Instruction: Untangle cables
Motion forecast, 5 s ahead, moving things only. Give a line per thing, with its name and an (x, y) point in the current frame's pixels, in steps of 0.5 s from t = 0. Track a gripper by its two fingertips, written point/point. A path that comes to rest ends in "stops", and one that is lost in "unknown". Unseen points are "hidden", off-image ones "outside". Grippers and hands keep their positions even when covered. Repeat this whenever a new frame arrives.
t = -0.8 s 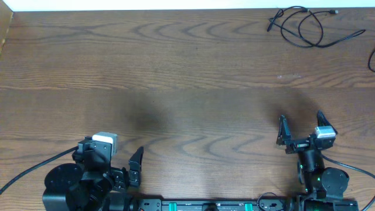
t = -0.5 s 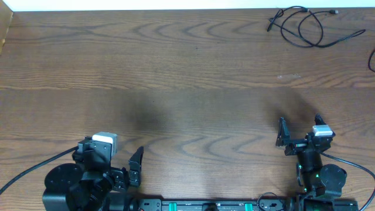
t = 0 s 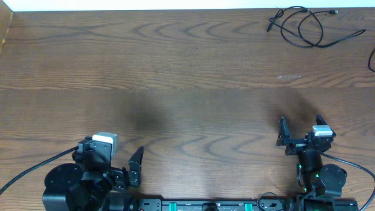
robot's left gripper: (106, 140)/(142, 149) (106, 140)/(142, 149) (106, 140)/(142, 149) (106, 140)/(142, 149) (106, 140)/(142, 149) (105, 140)/(142, 149) (97, 153)/(135, 157) (100, 148)/(137, 152) (109, 131)/(143, 136) (115, 122)/(147, 127) (116, 118)/(147, 123)

